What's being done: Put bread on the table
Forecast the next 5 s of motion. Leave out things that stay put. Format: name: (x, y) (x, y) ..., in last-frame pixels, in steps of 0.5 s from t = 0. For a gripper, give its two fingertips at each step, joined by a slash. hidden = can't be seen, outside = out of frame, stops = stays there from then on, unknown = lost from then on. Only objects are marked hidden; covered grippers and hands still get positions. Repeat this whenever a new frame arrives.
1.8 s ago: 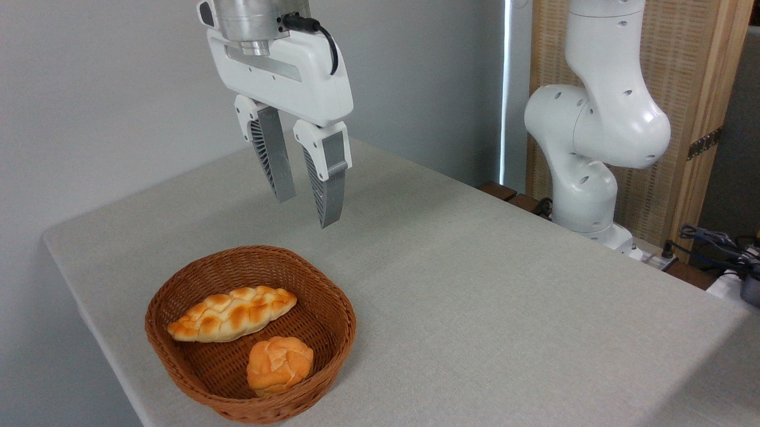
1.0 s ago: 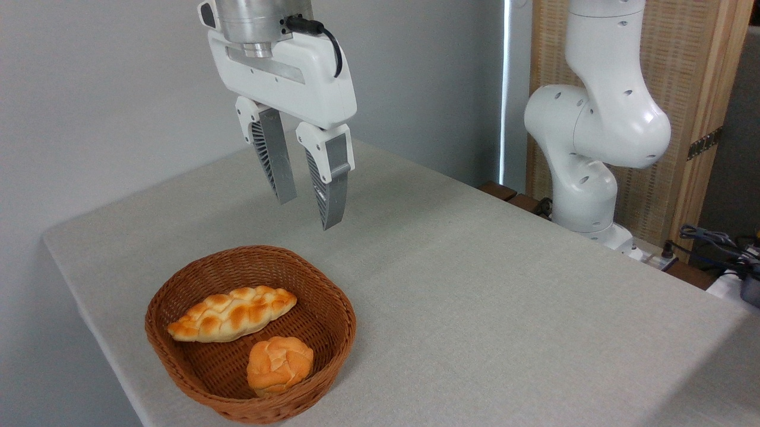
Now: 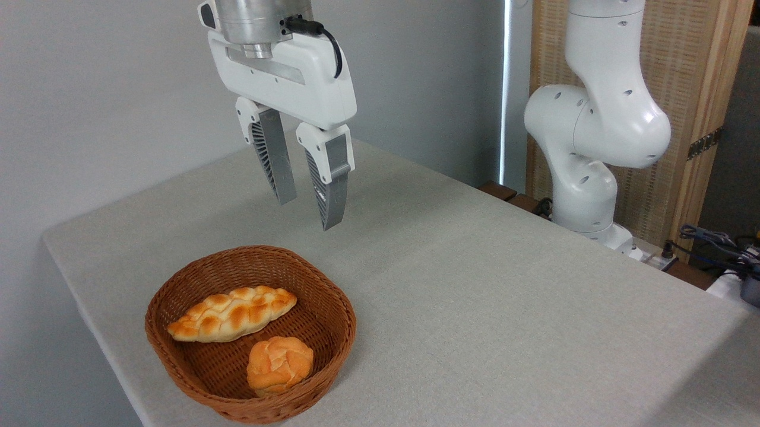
robot gripper: (287, 202)/(331, 227) (285, 205)/(328, 231) (283, 209)/(324, 235) (242, 216)/(275, 244) (239, 241)/(262, 270) (254, 255)/(275, 283) (246, 279)/(260, 309) (238, 295)/(246, 328) (233, 301)/(238, 332) (232, 306)/(235, 332) (230, 311)/(232, 332)

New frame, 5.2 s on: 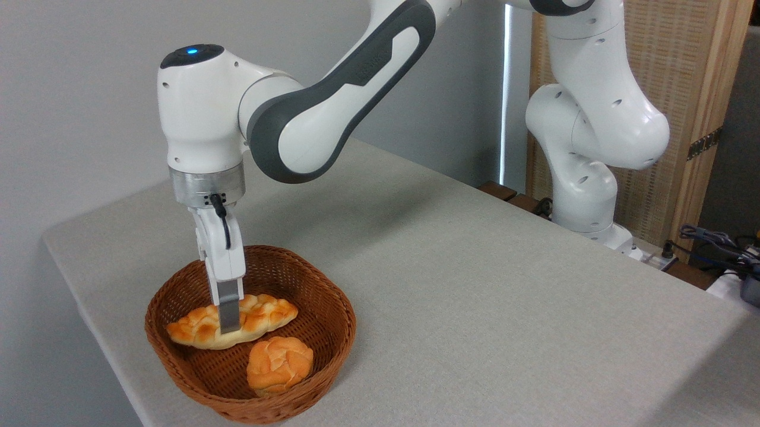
long braided bread: (230, 323) (228, 310) (226, 296) (236, 277) (283, 246) (335, 228) (349, 229) (363, 230) (362, 255) (361, 261) (361, 261)
robot gripper: (229, 313)/(230, 332) (222, 298)/(227, 316) (218, 283)/(226, 300) (227, 264)/(238, 280) (273, 233)/(286, 248) (323, 218)/(336, 232) (336, 220)/(351, 234) (350, 221)/(365, 236) (348, 218)/(372, 239) (327, 195)/(351, 218) (310, 187)/(338, 209)

